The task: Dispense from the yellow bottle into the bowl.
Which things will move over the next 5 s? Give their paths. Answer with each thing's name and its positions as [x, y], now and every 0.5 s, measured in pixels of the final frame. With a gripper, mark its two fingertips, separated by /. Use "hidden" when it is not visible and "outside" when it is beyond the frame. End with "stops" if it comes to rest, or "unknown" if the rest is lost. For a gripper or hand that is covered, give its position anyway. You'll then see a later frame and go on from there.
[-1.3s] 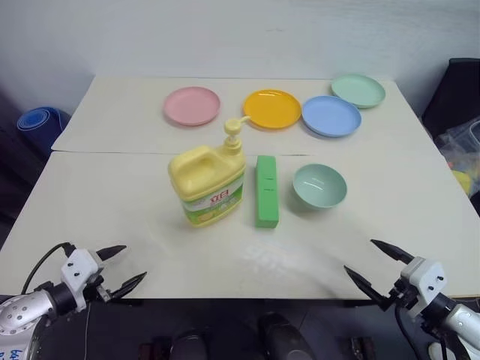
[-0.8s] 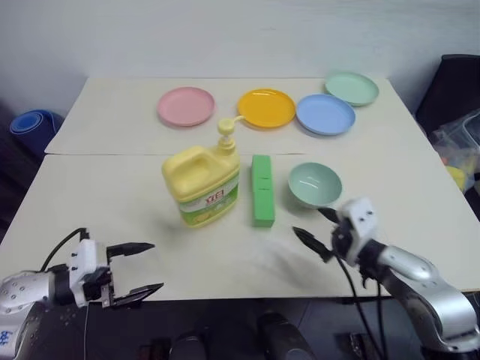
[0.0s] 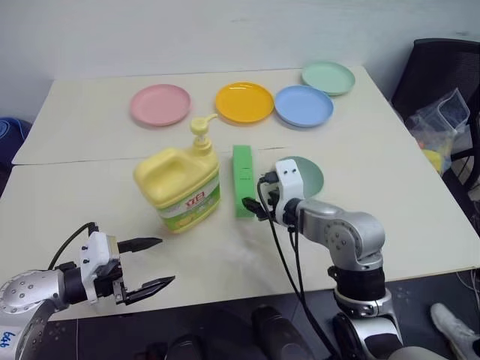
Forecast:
green rectangular block: [244, 182] [235, 179] [271, 158] [357, 164] [401, 176] [407, 182] [407, 182] hidden hidden hidden hidden
pale green bowl: [298, 178] [290, 178] [296, 178] [302, 180] [309, 182] [314, 183] [304, 164] [275, 131] [253, 124] [248, 124] [253, 127]
left gripper: [163, 240]/[175, 276] [167, 239]/[180, 275] [186, 207]/[203, 242] [199, 194]/[215, 229] [199, 193]/[216, 227] [196, 194]/[214, 228] [202, 148]/[214, 172] [216, 91]/[219, 96] [227, 109]/[230, 112] [221, 112]/[223, 115] [213, 111]/[216, 114]
right gripper: [241, 200]/[269, 191] [231, 203]/[251, 195] [268, 193]/[296, 180] [351, 193]/[378, 182] [340, 202]/[361, 186] [291, 204]/[304, 189] [282, 183]/[290, 176] [260, 159]/[267, 149] [240, 154]/[247, 142] [236, 153]/[243, 141] [241, 154]/[248, 143]

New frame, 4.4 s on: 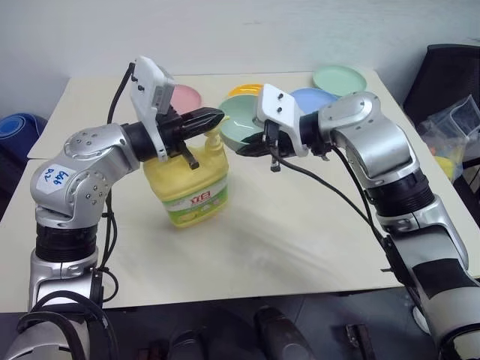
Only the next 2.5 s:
pale green bowl: [247, 124] [252, 126] [257, 129] [277, 142] [292, 170] [305, 193]
left gripper: [223, 112]/[225, 115] [215, 111]/[217, 114] [207, 110]/[209, 113] [195, 131]/[197, 136] [191, 195]/[195, 205] [181, 247]/[188, 268]
right gripper: [235, 152]/[241, 140] [240, 154]/[247, 143] [245, 156]/[252, 145] [264, 168]/[270, 158] [273, 200]/[280, 185] [285, 222]/[295, 197]

